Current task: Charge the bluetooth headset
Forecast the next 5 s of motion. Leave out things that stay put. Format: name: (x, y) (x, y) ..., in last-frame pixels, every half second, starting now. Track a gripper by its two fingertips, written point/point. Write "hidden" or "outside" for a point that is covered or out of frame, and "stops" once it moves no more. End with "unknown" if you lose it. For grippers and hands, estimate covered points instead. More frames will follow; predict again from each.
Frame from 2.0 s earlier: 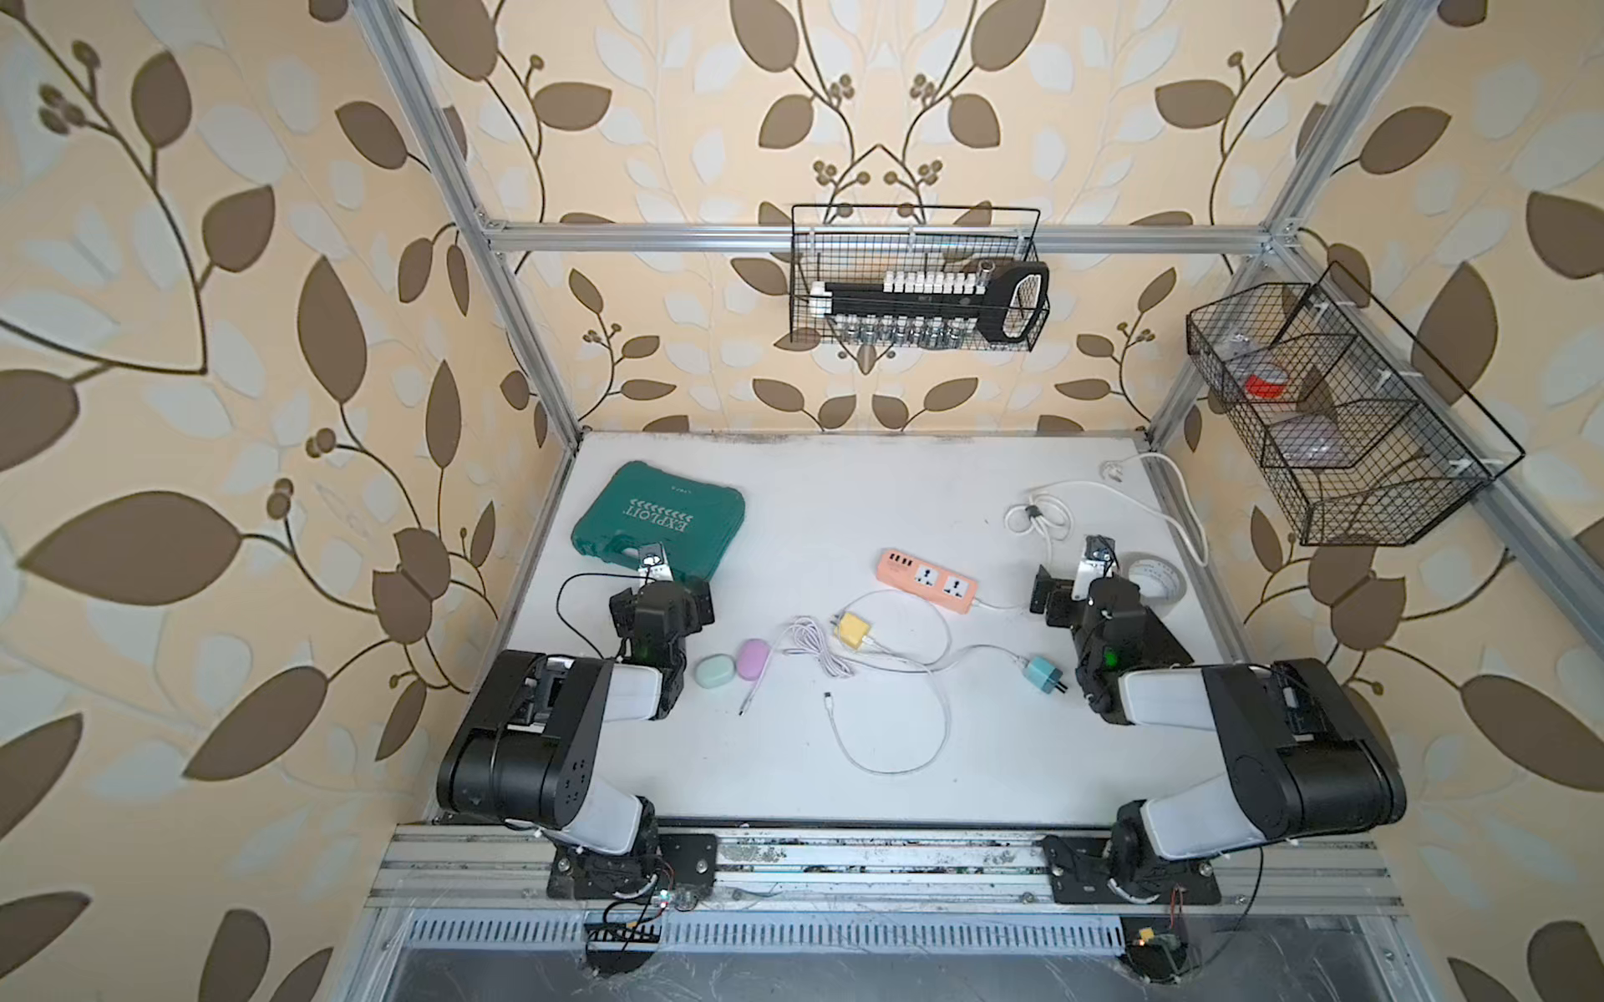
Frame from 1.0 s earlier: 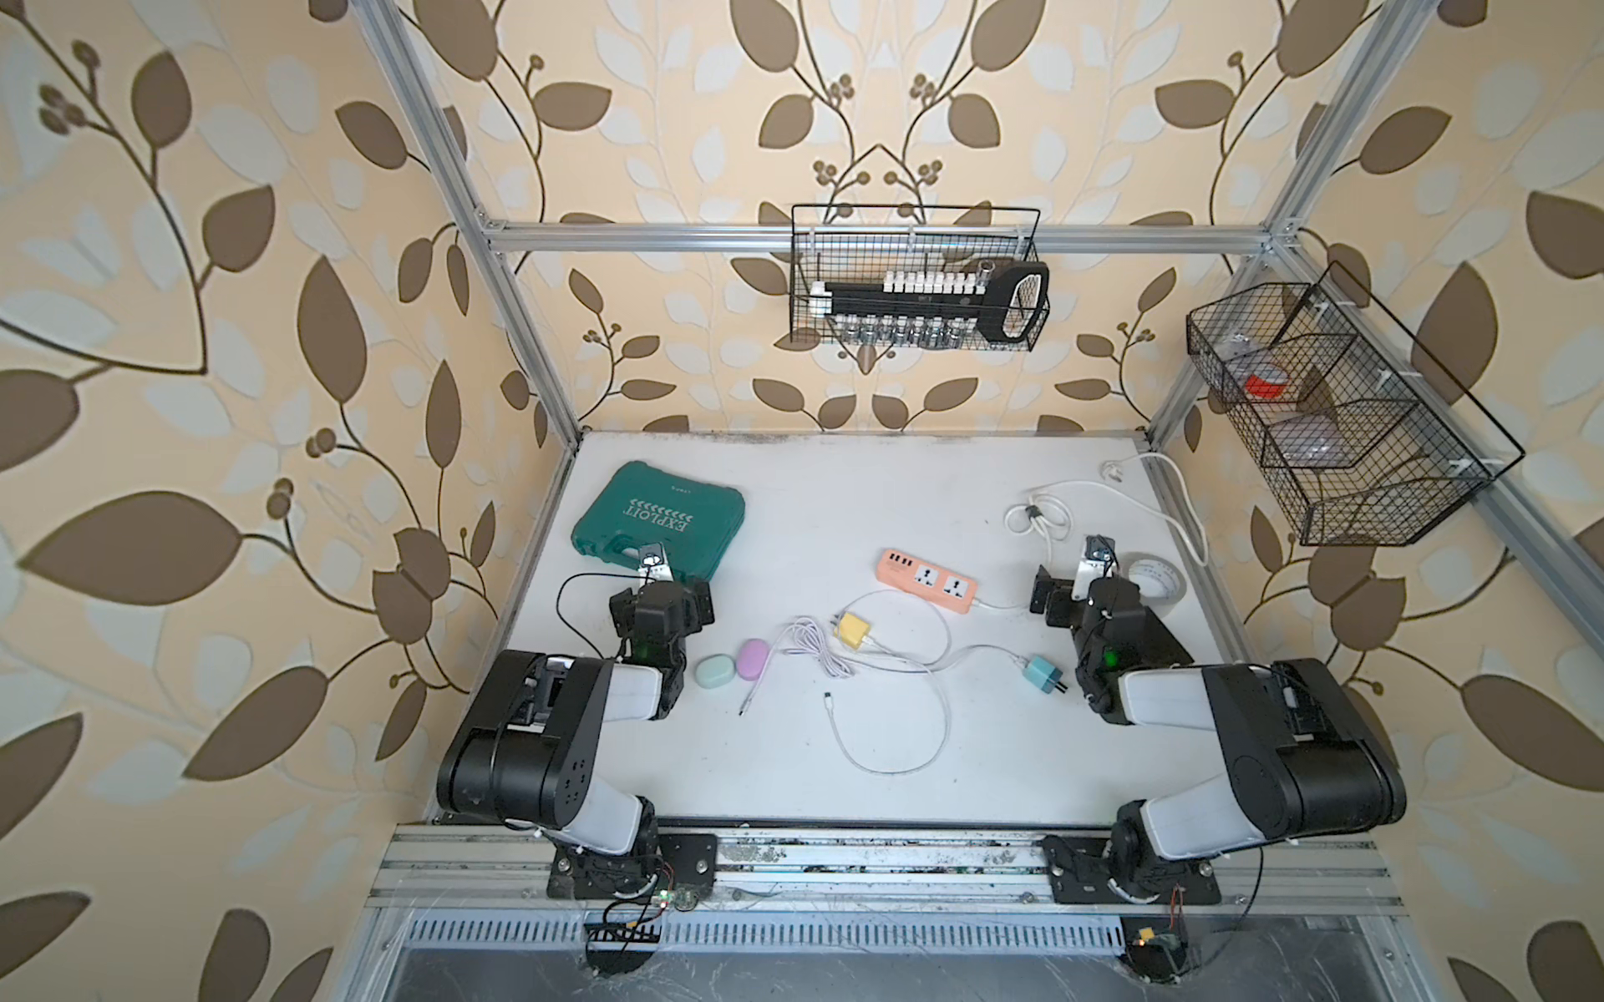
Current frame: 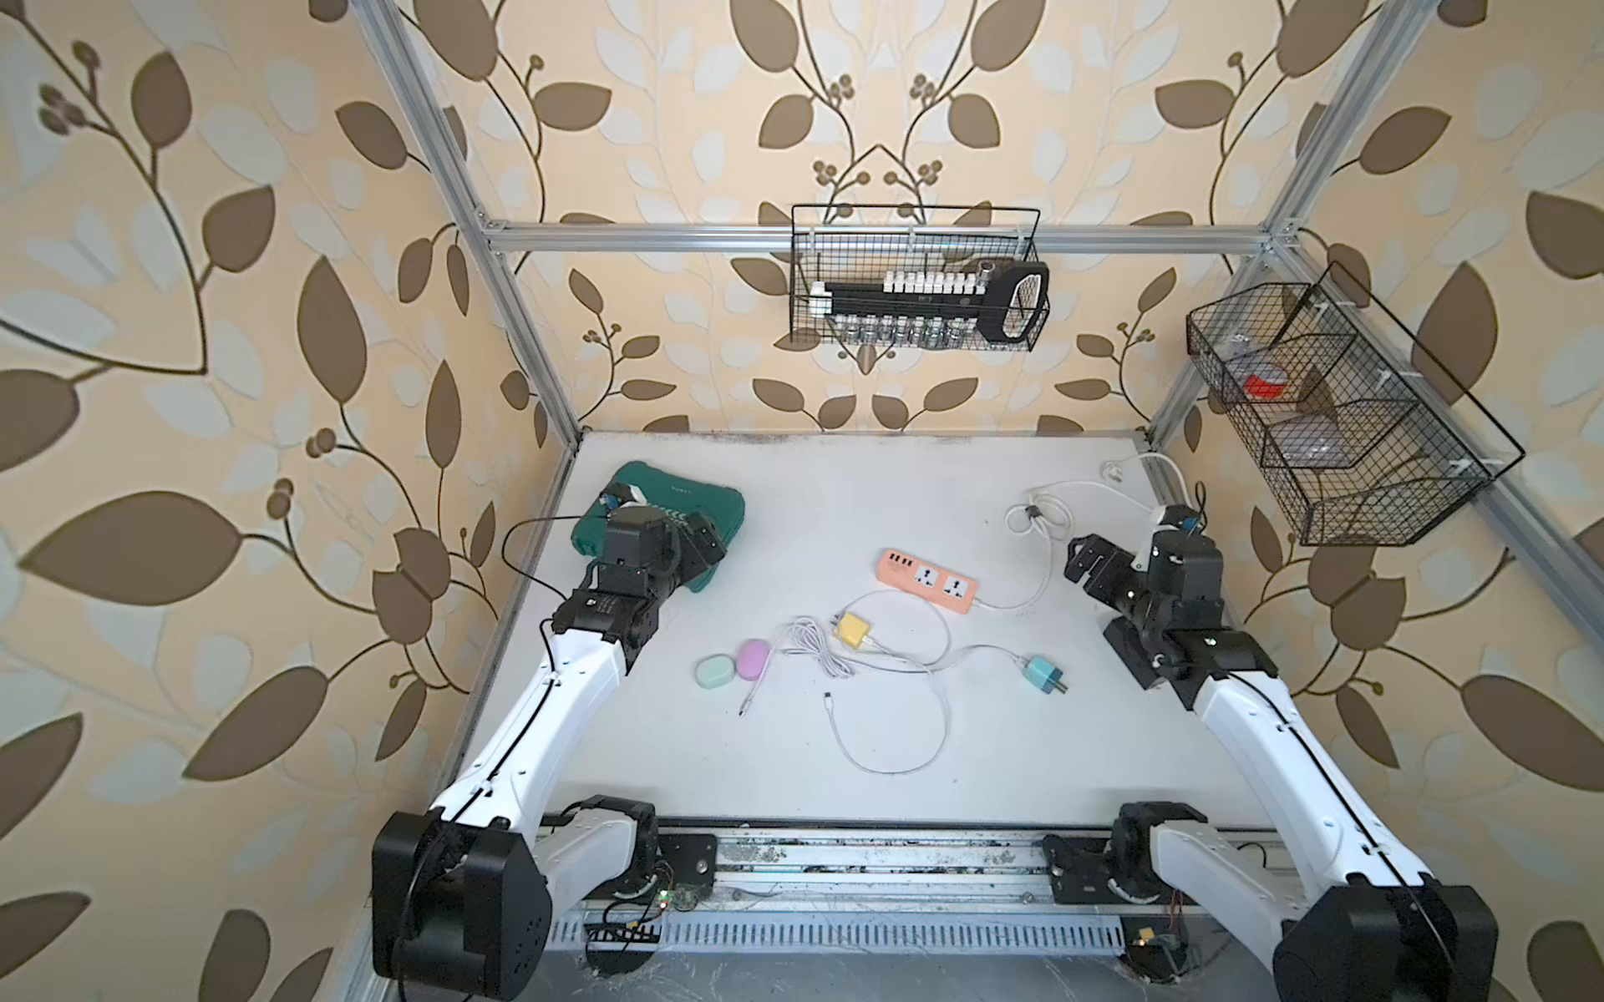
teal charger plug: (1043, 674) (1043, 674) (1043, 674) (1040, 676) (1030, 691) (1015, 709) (1007, 715) (1002, 676) (1000, 611) (995, 616) (965, 616)
robot's left gripper: (658, 557)/(712, 525) (719, 618)/(766, 593) (728, 634)/(775, 612) (727, 637)/(775, 616) (727, 640)/(774, 618) (727, 639)/(774, 617) (726, 638)/(774, 617) (728, 637)/(775, 616) (738, 634)/(781, 614) (765, 637)/(801, 623) (815, 637)/(847, 630)
robot's right gripper: (1072, 544)/(1127, 574) (1019, 594)/(1064, 607) (1009, 638)/(1059, 643) (1001, 658)/(1046, 663) (990, 677)/(1035, 677) (986, 696)/(1020, 694) (992, 703)/(1008, 702) (990, 659)/(1007, 658) (992, 592)/(1009, 591) (983, 597)/(999, 595) (951, 596)/(964, 593)

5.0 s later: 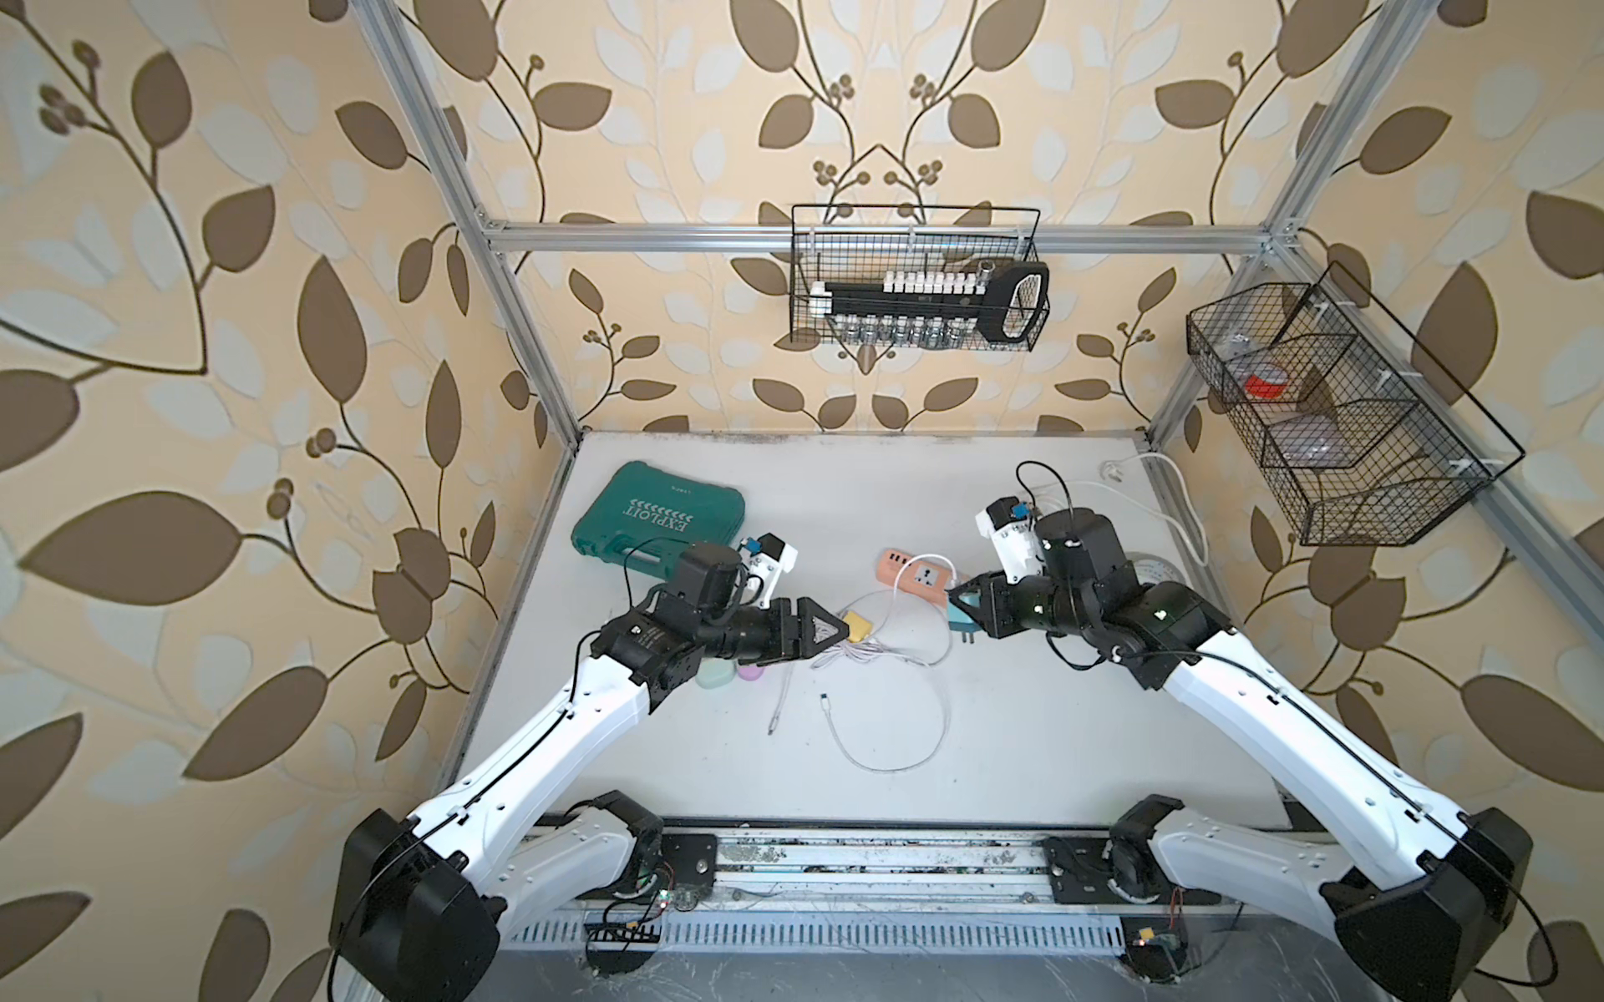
teal charger plug: (965, 616) (946, 615) (970, 598) (984, 561) (950, 510) (916, 459) (888, 511) (889, 564) (875, 583) stops
bundled white charging cable: (857, 631) (859, 630) (881, 625) (901, 603) (879, 563) (858, 524) (830, 562) (837, 587) (826, 591) stops
robot's left gripper: (815, 637)/(847, 630) (845, 634)/(876, 632) (834, 631)/(868, 629) (827, 629)/(863, 627) (823, 623)/(861, 622) (813, 623)/(852, 622) (803, 621)/(840, 622) (819, 617)/(852, 617) (839, 594)/(863, 599) (862, 586)/(873, 592) (862, 590)/(867, 593)
robot's right gripper: (951, 596)/(965, 593) (921, 607)/(930, 603) (971, 570)/(984, 567) (995, 541)/(1010, 538) (971, 476)/(987, 473) (915, 411)/(930, 407) (873, 502)/(886, 498) (879, 548)/(890, 544) (868, 562)/(875, 560) stops

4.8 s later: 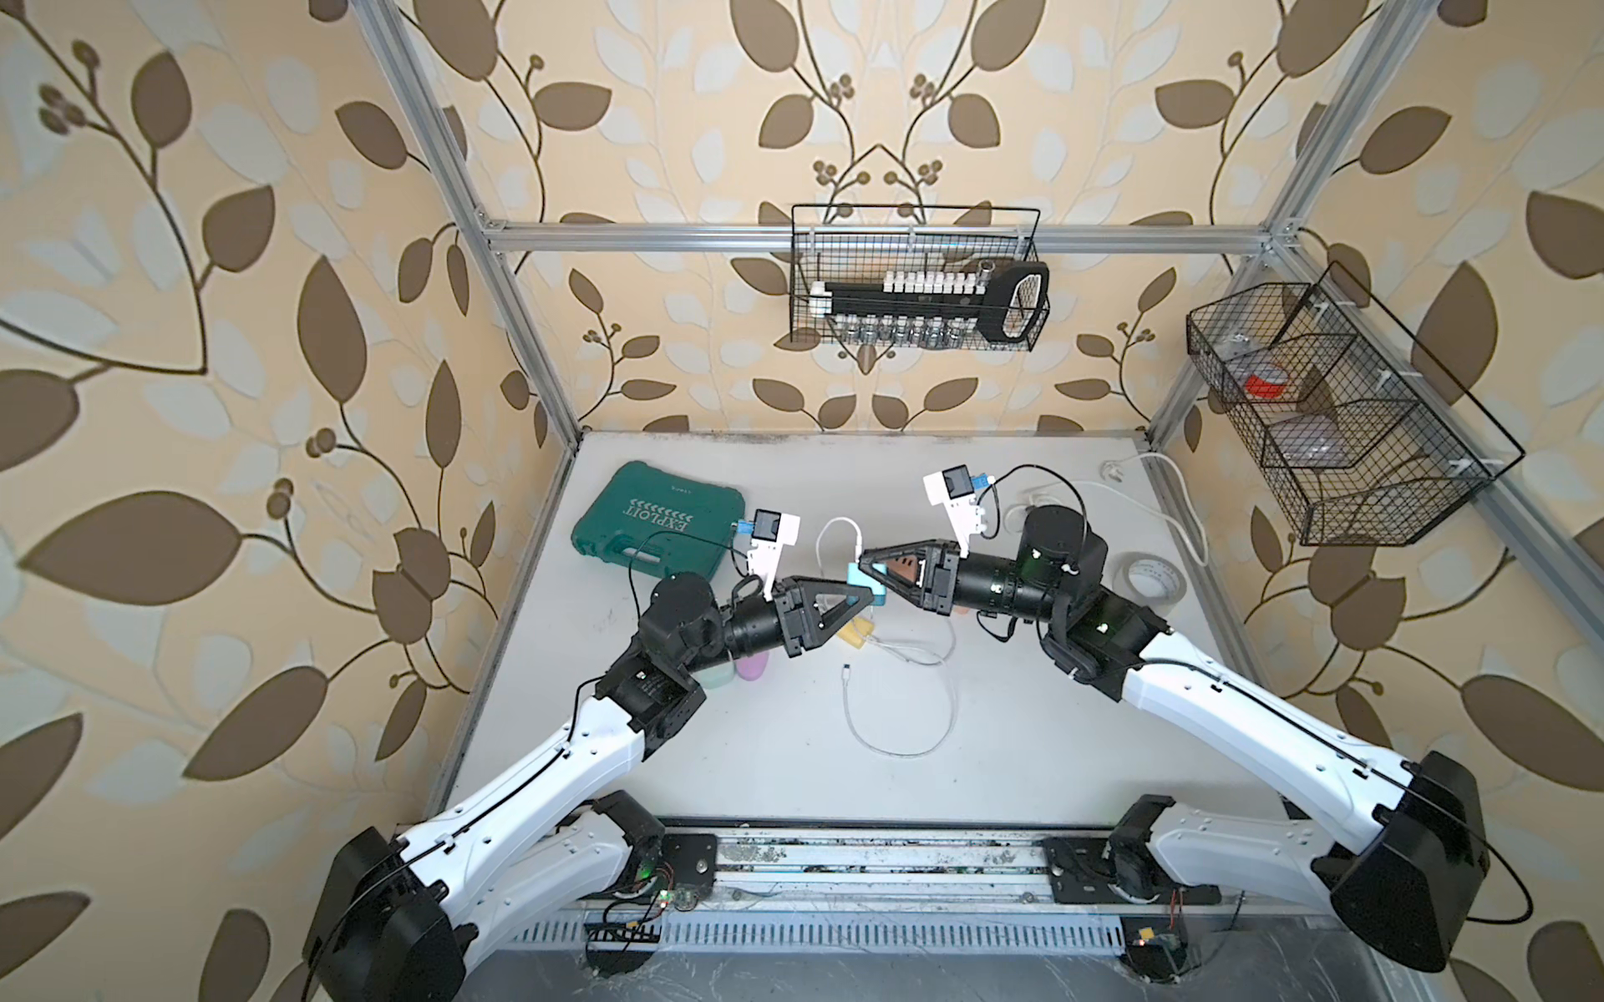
teal charger plug: (867, 584) (864, 595) (860, 607) (856, 614) (848, 606) (842, 606) (840, 606) (840, 606) (840, 600) hidden hidden
robot's left gripper: (863, 588)/(870, 592) (859, 597)/(865, 600) (853, 610)/(861, 615) (847, 618)/(856, 624) (835, 605)/(846, 612) (829, 605)/(840, 611) (828, 603)/(840, 610) (829, 607)/(841, 614) (819, 602)/(848, 619) (771, 601)/(815, 612) (747, 628)/(796, 632)
robot's right gripper: (860, 563)/(864, 561) (858, 579)/(871, 570) (880, 574)/(903, 562) (867, 599)/(900, 593) (845, 594)/(885, 597) (821, 586)/(861, 590) (821, 595)/(856, 599) (821, 594)/(850, 597) (823, 591)/(847, 593) (859, 568)/(884, 565) (895, 535)/(920, 537)

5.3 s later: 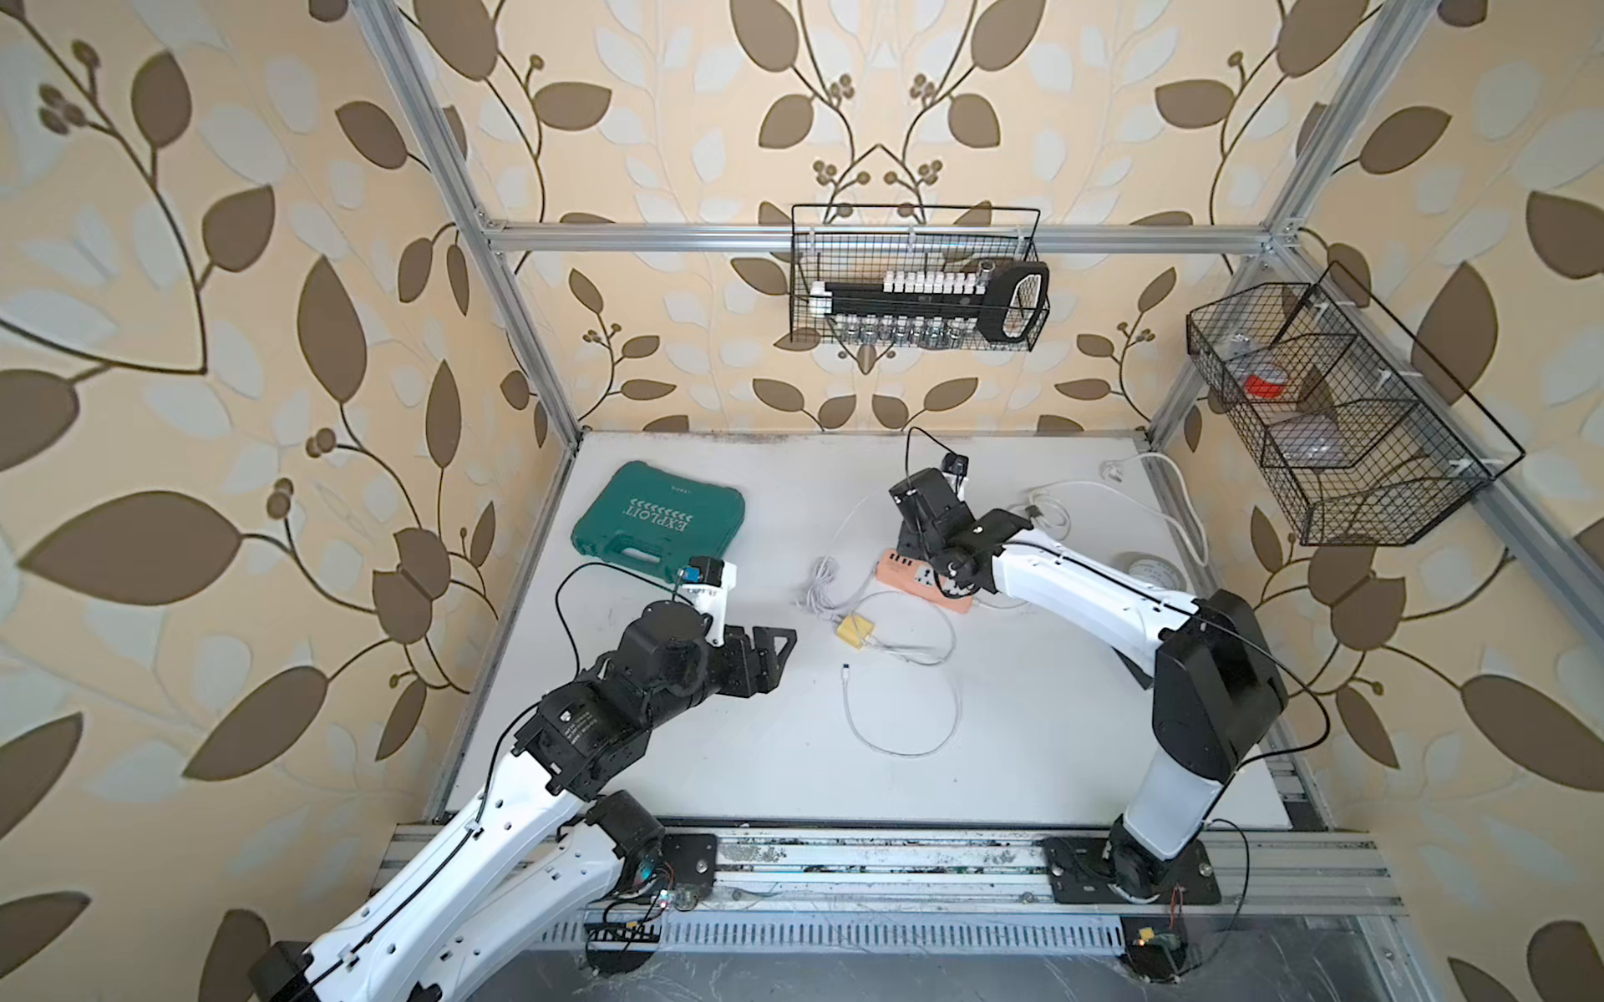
robot's right gripper: (917, 528)/(941, 533) (921, 546)/(944, 552) (925, 554)/(947, 562) (918, 555)/(940, 562) stops

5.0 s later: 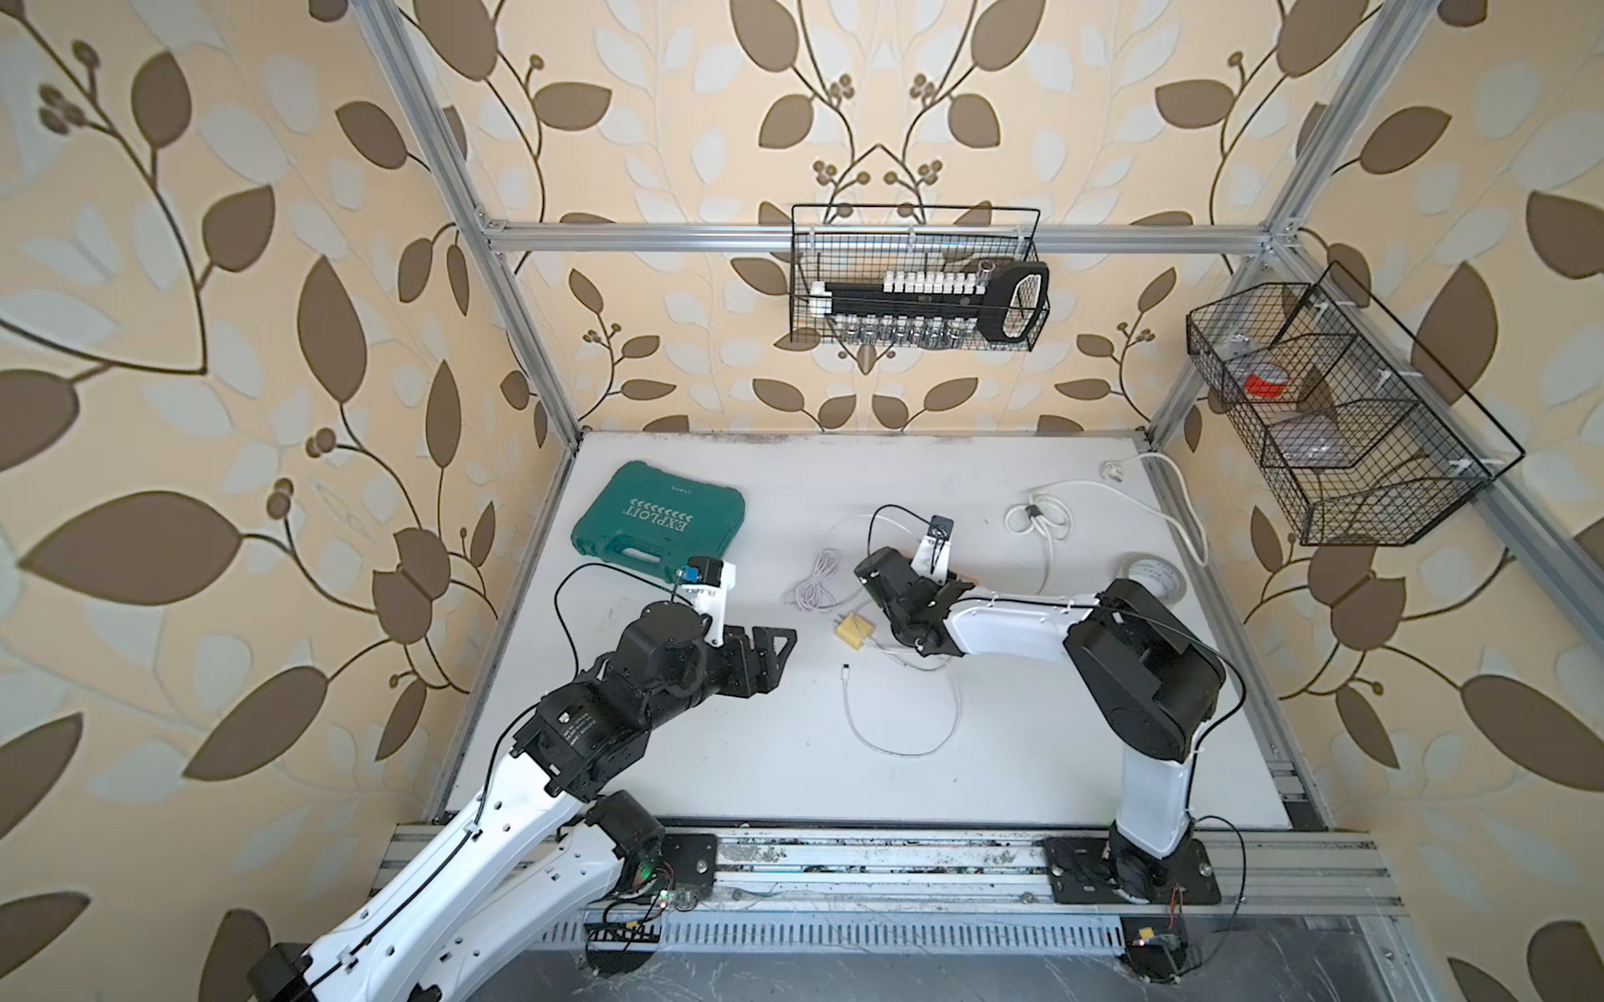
bundled white charging cable: (825, 579) (825, 579) (825, 579) (825, 579) (825, 579) (825, 579) (825, 579) (822, 575) (810, 539) (807, 527) (811, 540)
robot's left gripper: (745, 632)/(794, 635) (745, 632)/(794, 636) (745, 632)/(794, 636) (747, 634)/(794, 636) (770, 647)/(813, 636) (805, 620)/(841, 601) (811, 617)/(840, 599) (809, 605)/(812, 603) (780, 550)/(784, 548) (789, 541)/(794, 540) (798, 561)/(802, 561)
robot's right gripper: (919, 566)/(942, 573) (919, 567)/(942, 573) (916, 585)/(952, 591) (925, 561)/(967, 566) (933, 583)/(969, 581) (944, 611)/(979, 607) (950, 614)/(985, 609) (947, 617)/(982, 611) (937, 625)/(972, 617) (880, 645)/(912, 624) (843, 655)/(870, 629)

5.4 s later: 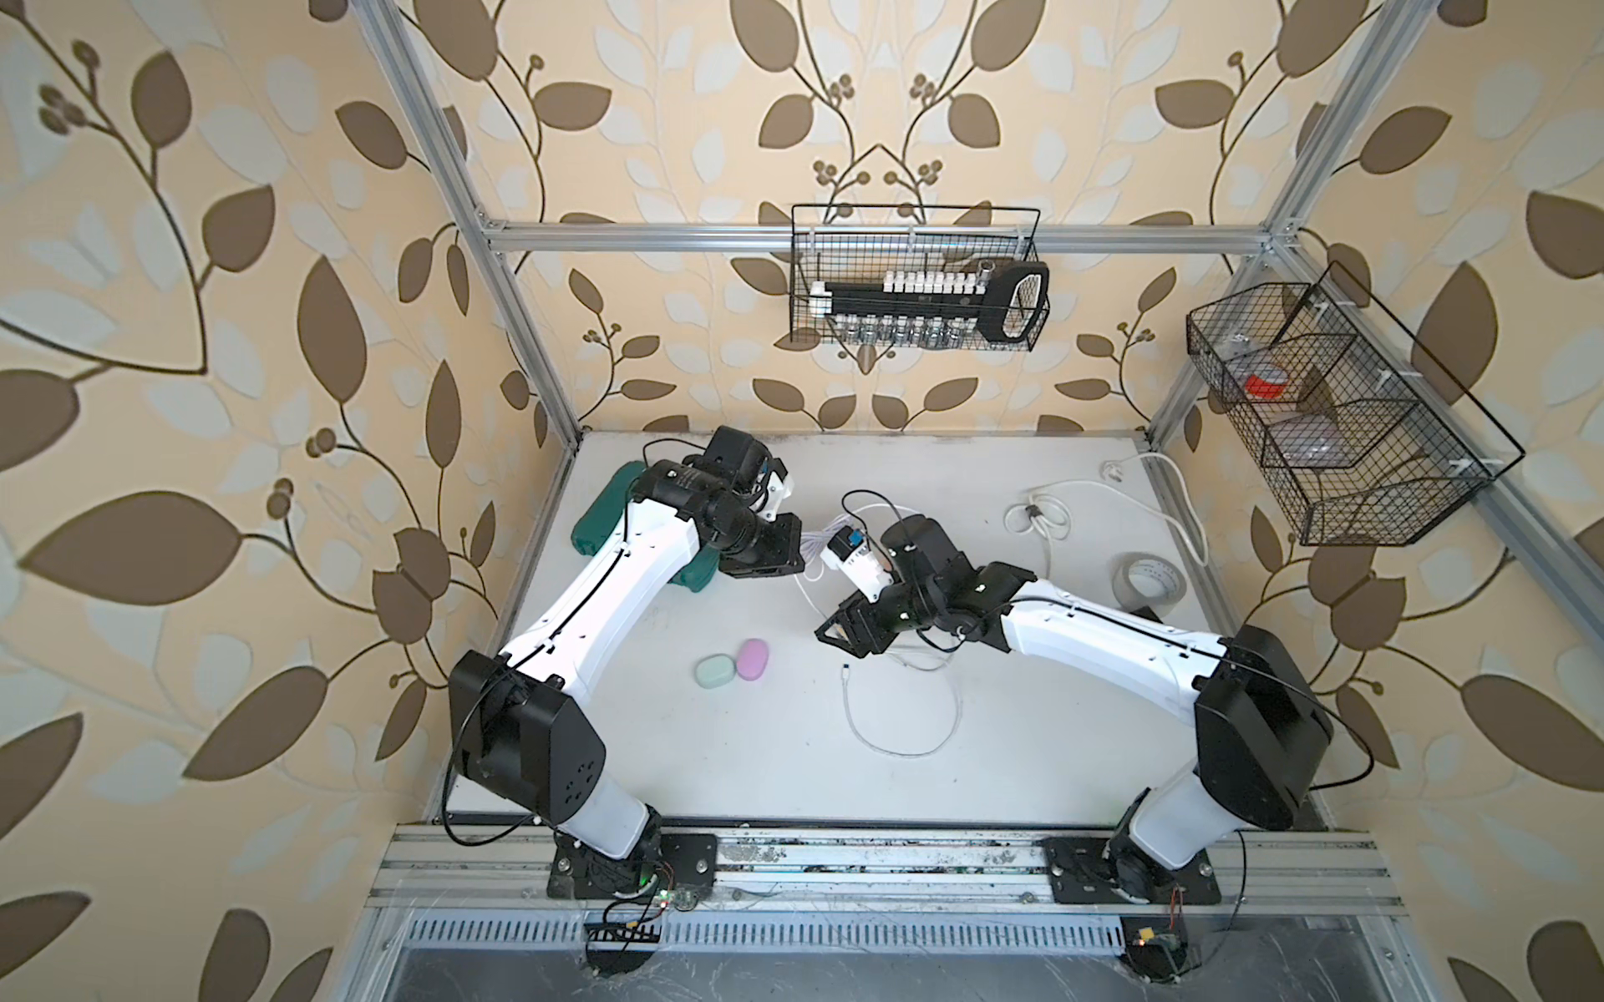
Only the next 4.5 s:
bundled white charging cable: (815, 551) (812, 553) (806, 579) (802, 602) (815, 596) (819, 586) (817, 586) (821, 604) (827, 620) (833, 637)
robot's left gripper: (799, 568)/(803, 568) (802, 569)/(805, 569) (749, 568)/(801, 563) (732, 640)/(768, 631) (755, 633)/(787, 620) (780, 610)/(799, 600) (795, 595)/(798, 594) (788, 602)/(791, 601) (802, 609)/(805, 609) (813, 632)/(815, 632)
robot's right gripper: (819, 635)/(842, 611) (816, 631)/(820, 627) (804, 629)/(805, 628) (794, 609)/(794, 608) (799, 589)/(800, 589) (798, 575)/(799, 575) (797, 568)/(797, 568) (809, 589)/(819, 595) (846, 605)/(861, 593) (827, 636)/(831, 621)

